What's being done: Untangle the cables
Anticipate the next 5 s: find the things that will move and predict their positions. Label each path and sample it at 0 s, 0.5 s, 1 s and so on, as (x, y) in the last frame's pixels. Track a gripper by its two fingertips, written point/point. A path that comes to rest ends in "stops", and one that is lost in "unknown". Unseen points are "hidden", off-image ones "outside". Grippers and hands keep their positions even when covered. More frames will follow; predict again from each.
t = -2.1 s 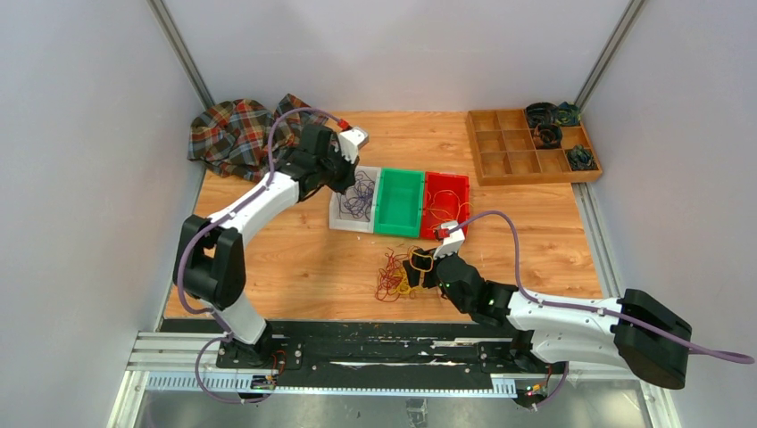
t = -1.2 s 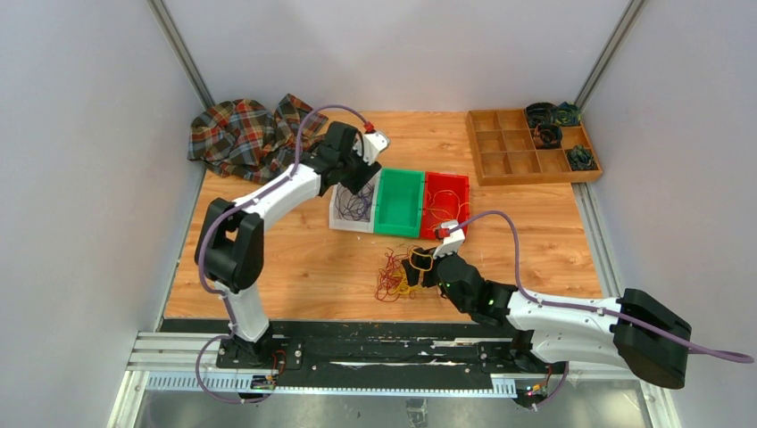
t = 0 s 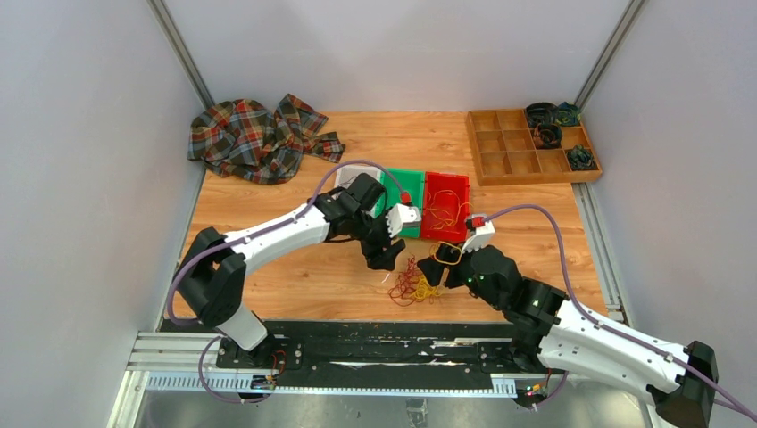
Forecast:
red cable: (406, 283) (401, 278) (390, 272) (351, 271) (339, 275) stops
yellow cable: (431, 277) (427, 278) (415, 277) (370, 273) (359, 283) (360, 290) (362, 291) (363, 290) (358, 285) stops
robot's left gripper: (390, 248)/(394, 269) (407, 261)/(411, 270) (383, 259)/(383, 259) (332, 260)/(332, 260) (318, 221)/(327, 252) (324, 241)/(330, 268) (328, 248)/(334, 268) (326, 252)/(332, 267) (324, 260)/(324, 260) stops
robot's right gripper: (420, 261)/(439, 258) (422, 276)/(440, 274) (429, 270)/(444, 267) (431, 266)/(433, 266) (423, 250)/(426, 249) (388, 271)/(400, 267) (365, 279)/(375, 275) (369, 272)/(370, 271) (379, 253)/(383, 252) (359, 269)/(369, 266) (356, 267)/(360, 266)

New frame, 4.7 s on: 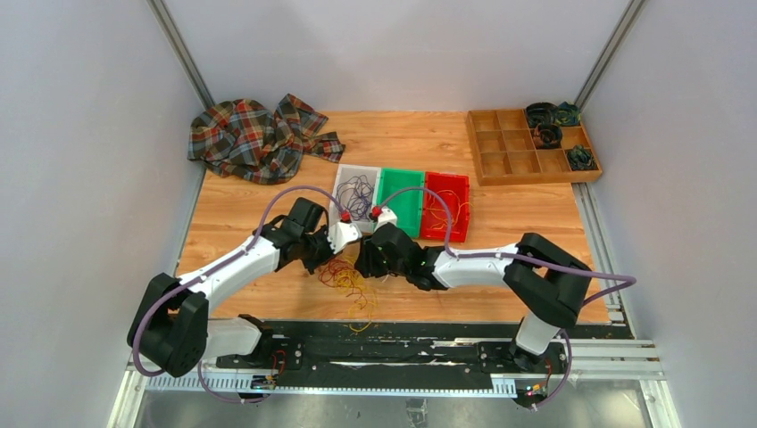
red cable: (337, 274) (337, 273) (338, 270) (333, 264) (327, 264) (319, 267) (315, 266) stops
yellow cable: (357, 284) (358, 283) (384, 248) (431, 220) (478, 190) (533, 159) (506, 161) (445, 177) (424, 169) (404, 173) (403, 180)
robot's left gripper: (327, 262)/(327, 262) (323, 260)/(323, 260) (304, 262)/(304, 262) (293, 265)/(293, 265) (290, 265)/(290, 265) (290, 264)/(290, 264) (302, 220)/(311, 254) (331, 182)/(346, 218) (382, 181)/(394, 221) (382, 183)/(396, 215) (377, 185)/(390, 214)
robot's right gripper: (355, 266)/(365, 263) (365, 260)/(366, 260) (401, 233)/(402, 233) (456, 205)/(457, 205) (511, 176)/(512, 176) (573, 154)/(574, 154) (501, 162)/(502, 163) (456, 147)/(456, 147) (429, 145)/(429, 146) (414, 150)/(414, 150) (410, 156)/(410, 156)

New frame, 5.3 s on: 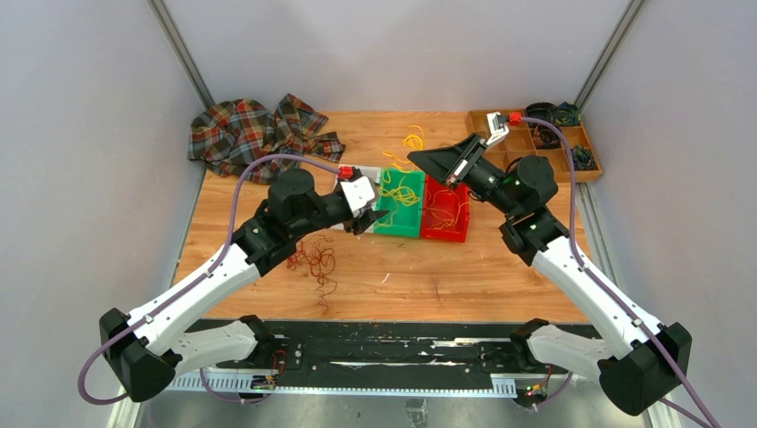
yellow cable: (402, 181) (400, 189) (382, 205) (374, 223) (382, 237) (385, 236) (387, 221) (386, 205) (382, 197) (376, 194) (370, 192)
robot's left gripper: (380, 188)/(390, 210) (381, 186)/(381, 186) (363, 179)/(363, 179) (367, 193)/(367, 193) (370, 198)/(370, 198) (372, 197)/(372, 197) (373, 192)/(373, 192) (373, 189)/(373, 189) (372, 168)/(372, 168) (370, 155)/(370, 155) (361, 137)/(361, 137)
robot's right gripper: (409, 155)/(409, 155) (408, 166)/(408, 166) (419, 190)/(423, 193) (418, 192)/(429, 190) (380, 219)/(386, 210) (367, 220)/(374, 212) (361, 210)/(367, 204) (350, 214)/(355, 211) (367, 234)/(372, 232) (374, 241)/(377, 240) (389, 253)/(401, 250)

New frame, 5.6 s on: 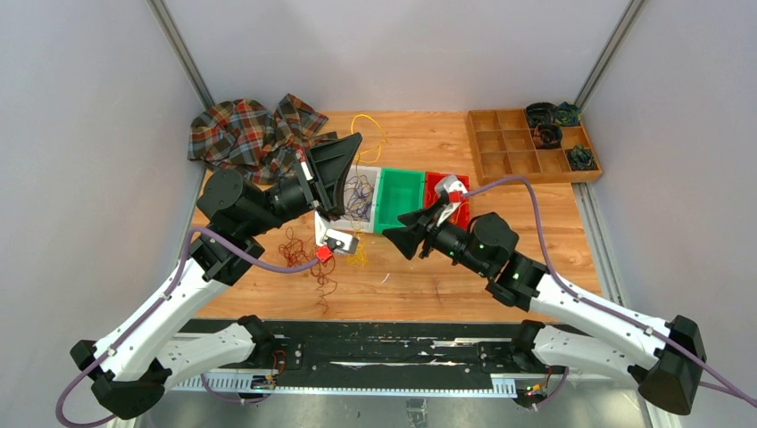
yellow cable: (363, 189) (374, 197) (366, 183) (353, 144) (321, 101) (302, 80) (335, 119) (381, 160) (407, 161) (429, 163) (440, 166)
robot's left gripper: (362, 137)/(362, 137) (363, 136)/(363, 136) (357, 117)/(357, 117) (339, 71)/(339, 71) outside outside (328, 46)/(328, 46) (367, 88)/(367, 88) (399, 88)/(399, 88) (431, 87)/(431, 87) (452, 79)/(452, 79)
robot's right gripper: (383, 231)/(395, 218) (349, 214)/(361, 199) (344, 227)/(351, 221) (353, 249)/(359, 244) (355, 259)/(361, 256) (363, 263)/(370, 261) (359, 253)/(379, 246) (369, 241)/(388, 234) (405, 270)/(417, 269) (445, 271)/(455, 272) (456, 275)/(467, 277)

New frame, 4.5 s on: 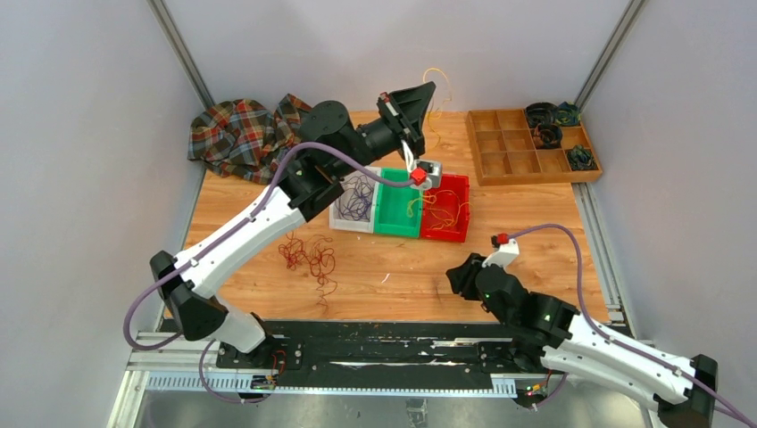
yellow cable: (431, 163) (441, 167) (453, 131) (451, 157) (449, 184) (447, 204) (445, 211) (445, 212) (445, 212) (445, 210) (414, 218)
robot's left gripper: (434, 87)/(434, 87) (454, 77)/(454, 77) (454, 37)/(454, 37) (464, 90)/(464, 90) (461, 102)/(461, 102) (447, 165)/(447, 165) (457, 176)/(457, 176) (448, 193)/(448, 193) (438, 178)/(438, 204) (407, 188)/(407, 224) (382, 216)/(391, 253)
robot's right gripper: (449, 271)/(459, 272) (456, 275)/(467, 277) (456, 275)/(467, 277) (457, 276)/(467, 278) (458, 276)/(468, 277) (458, 276)/(468, 278) (458, 276)/(468, 278) (459, 276)/(469, 278) (459, 277)/(469, 279) (445, 254)/(454, 254) (393, 219)/(398, 217)

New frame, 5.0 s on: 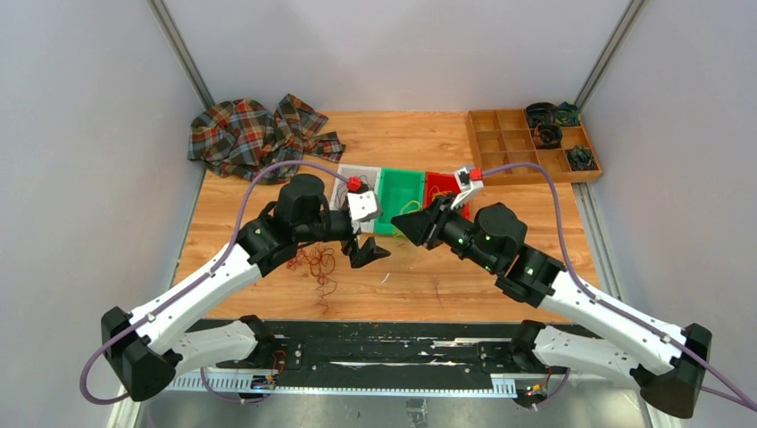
yellow cable: (413, 219) (400, 208) (388, 207) (382, 215) (406, 208) (440, 202) stops
robot's left gripper: (382, 216)/(391, 252) (385, 212)/(388, 220) (377, 216)/(377, 216) (367, 223)/(367, 223) (393, 202)/(393, 202) (435, 181)/(435, 181) (435, 174)/(441, 194) (341, 160)/(354, 192) (276, 216)/(295, 237) (278, 228)/(297, 239) (295, 231)/(296, 232)
robot's right gripper: (393, 219)/(398, 217) (378, 207)/(380, 207) (386, 197)/(387, 197) (405, 203)/(413, 203) (425, 216)/(438, 216) (458, 261)/(470, 265) (457, 260)/(468, 265) (453, 260)/(467, 265) (447, 261)/(461, 265) stops

